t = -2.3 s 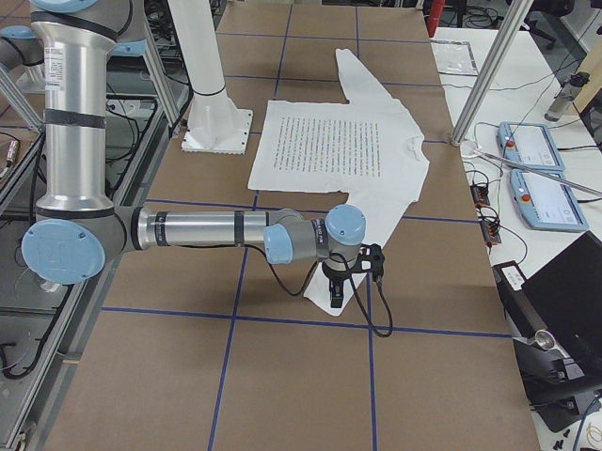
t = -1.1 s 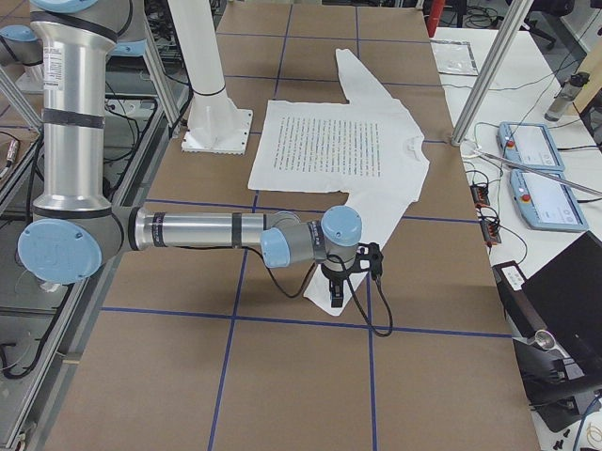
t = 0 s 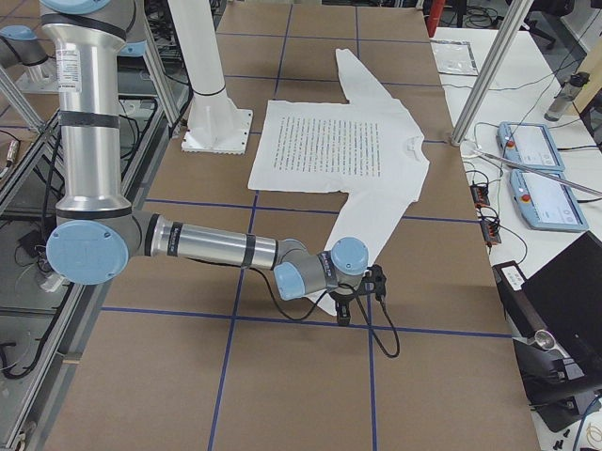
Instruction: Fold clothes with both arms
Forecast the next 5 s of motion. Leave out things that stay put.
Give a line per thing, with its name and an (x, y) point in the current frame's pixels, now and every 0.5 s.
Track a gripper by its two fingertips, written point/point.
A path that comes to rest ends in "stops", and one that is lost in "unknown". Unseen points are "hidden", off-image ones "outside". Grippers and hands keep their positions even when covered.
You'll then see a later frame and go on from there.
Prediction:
white long-sleeved shirt: (348, 160) (348, 160) (348, 160) (348, 160) (348, 160) (348, 160) (348, 159) (348, 156) (346, 149) (344, 143) (343, 142)
robot's right gripper: (337, 289)/(340, 318) (338, 291)/(338, 318) (339, 292)/(338, 317) (340, 295)/(338, 317) (336, 306)/(336, 311) (338, 302)/(338, 302) (343, 273)/(343, 273) (371, 210)/(370, 210) (394, 138)/(394, 138) (380, 101)/(380, 101) (367, 90)/(367, 90)

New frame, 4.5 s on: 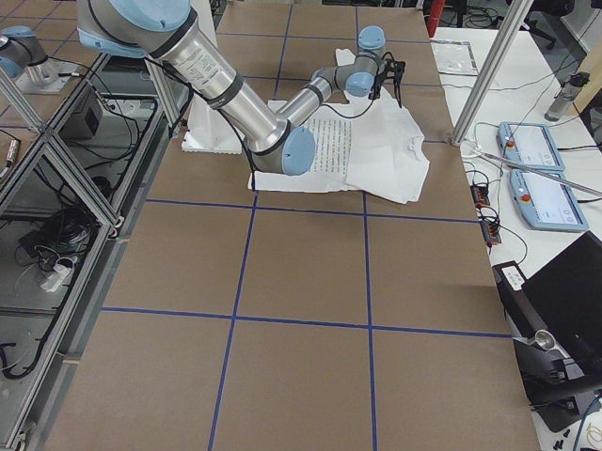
robot's left gripper: outside outside outside outside outside (347, 2)/(344, 8) (349, 22)/(347, 28) (354, 33)/(353, 40) (352, 38)/(352, 45) (350, 45)/(349, 50) (348, 47)/(348, 52)
robot's right gripper: (378, 99)/(378, 99) (366, 89)/(366, 89) (363, 83)/(363, 83) (363, 82)/(363, 82) (362, 68)/(359, 80) (365, 75)/(358, 94) (373, 129)/(365, 149) (372, 176)/(366, 199) (370, 187)/(364, 210) stops

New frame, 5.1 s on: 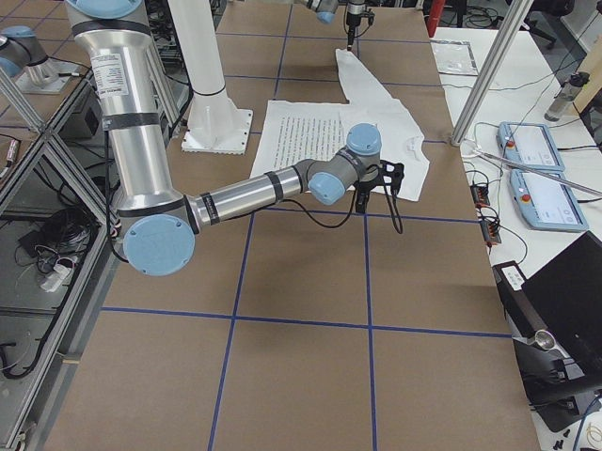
robot's left gripper: (348, 48)/(347, 52) (347, 50)/(346, 53) (346, 51)/(346, 53) (347, 52)/(347, 52) (352, 51)/(352, 51) (360, 55)/(360, 56) (364, 79)/(364, 79) (362, 113)/(362, 113) (350, 136)/(350, 136) (339, 150)/(339, 150) (340, 152)/(340, 153)
robot's right gripper: (368, 187)/(363, 209) (367, 184)/(363, 207) (367, 183)/(363, 206) (367, 184)/(363, 206) (368, 185)/(363, 208) (371, 194)/(367, 220) (372, 202)/(368, 228) stops

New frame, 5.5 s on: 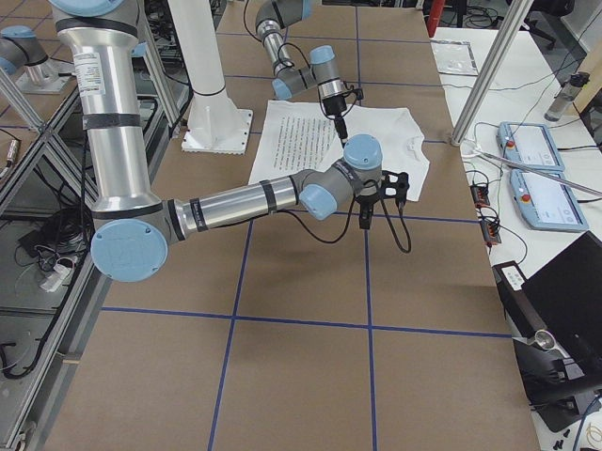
robot's left gripper: (346, 148)/(347, 150) (351, 122)/(353, 123) (338, 89)/(338, 91) (332, 80)/(332, 83) (332, 80)/(332, 83) (332, 81)/(332, 84) (331, 80)/(331, 83) (331, 80)/(331, 83) (328, 82)/(329, 85) (301, 91)/(304, 96) (280, 100)/(283, 105)
robot's right gripper: (371, 197)/(367, 224) (350, 176)/(341, 201) (316, 158)/(301, 177) (281, 165)/(264, 179) (266, 173)/(250, 186) (262, 176)/(246, 189) (258, 178)/(244, 189) (253, 183)/(248, 187) (252, 182)/(251, 182) (252, 174)/(252, 175) (253, 173)/(252, 173)

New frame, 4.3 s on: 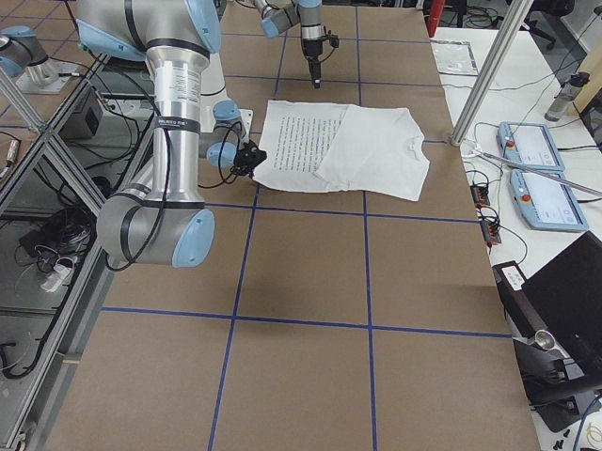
white long-sleeved shirt: (340, 150) (340, 150) (340, 150) (340, 150) (340, 150) (340, 149) (340, 147) (341, 144) (342, 142) (347, 141) (358, 141)
robot's left gripper: (316, 85)/(318, 89) (287, 97)/(290, 103) (275, 100)/(278, 106) (271, 99)/(274, 106) (269, 100)/(272, 105) (269, 103)/(270, 103) (262, 94)/(262, 94) (249, 88)/(249, 88) (274, 78)/(274, 78) (318, 78)/(318, 78) (360, 78)/(360, 78)
robot's right gripper: (252, 177)/(252, 177) (252, 173)/(252, 174) (253, 173)/(252, 173) (253, 171)/(253, 172) (253, 170)/(253, 171) (253, 170)/(252, 171) (249, 168)/(248, 168) (242, 159)/(241, 159) (270, 152)/(269, 153) (310, 154)/(309, 154) (358, 160)/(357, 160)

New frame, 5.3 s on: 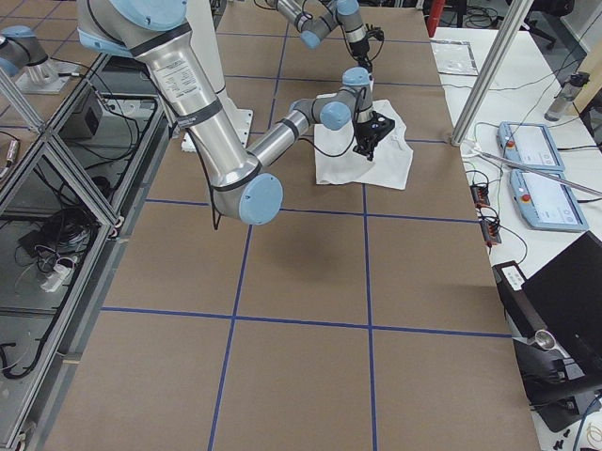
white long-sleeved shirt: (363, 141) (365, 141) (367, 142) (367, 142) (368, 143) (368, 143) (368, 143) (368, 143) (367, 143) (352, 151) (337, 159)
robot's left gripper: (372, 83)/(372, 83) (383, 90)/(383, 90) (389, 92)/(389, 92) (390, 92)/(390, 93) (388, 89)/(391, 92) (386, 88)/(390, 92) (385, 87)/(389, 91) (385, 87)/(389, 91) (385, 86)/(389, 90) (385, 86)/(389, 90) (381, 84)/(384, 87)
robot's right gripper: (374, 160)/(373, 161) (394, 168)/(394, 169) (399, 173)/(398, 173) (401, 171)/(398, 174) (396, 164)/(387, 172) (352, 169)/(340, 179) (334, 172)/(319, 182) (337, 176)/(323, 185) (335, 177)/(328, 182) (329, 173)/(328, 173) (285, 169)/(285, 170)

